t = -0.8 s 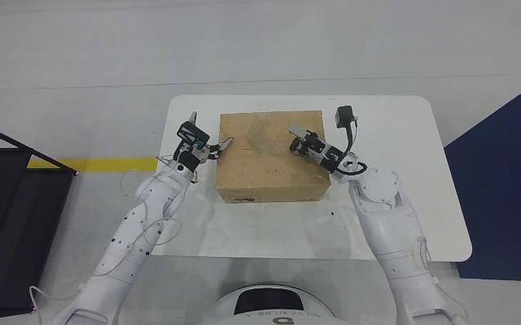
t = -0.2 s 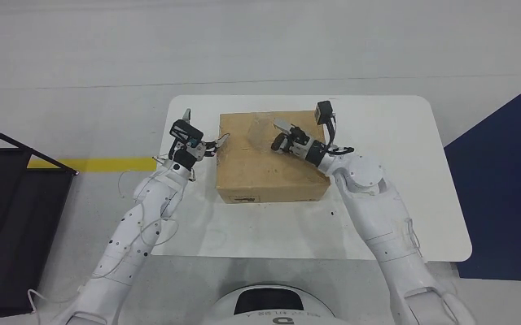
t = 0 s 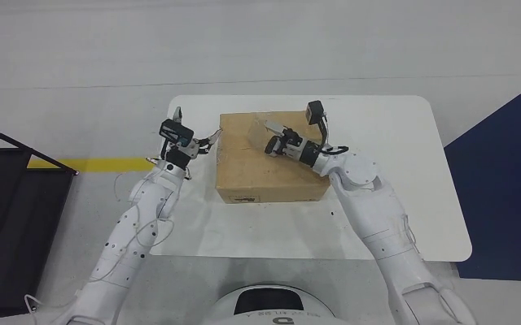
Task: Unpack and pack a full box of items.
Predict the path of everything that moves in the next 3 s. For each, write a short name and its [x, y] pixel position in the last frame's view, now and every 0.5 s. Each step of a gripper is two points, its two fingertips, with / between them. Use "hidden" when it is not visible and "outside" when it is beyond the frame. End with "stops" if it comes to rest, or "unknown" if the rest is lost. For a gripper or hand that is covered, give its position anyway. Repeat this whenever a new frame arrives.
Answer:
robot's left gripper: [176, 107]/[222, 130] [172, 121]/[215, 143] [193, 117]/[232, 144] [179, 114]/[222, 137] [166, 114]/[210, 133] stops
robot's right gripper: [265, 121]/[266, 143] [242, 123]/[247, 145] [228, 124]/[237, 147] [219, 122]/[229, 147] [212, 118]/[219, 147] [273, 115]/[252, 128] [376, 123]/[349, 132]

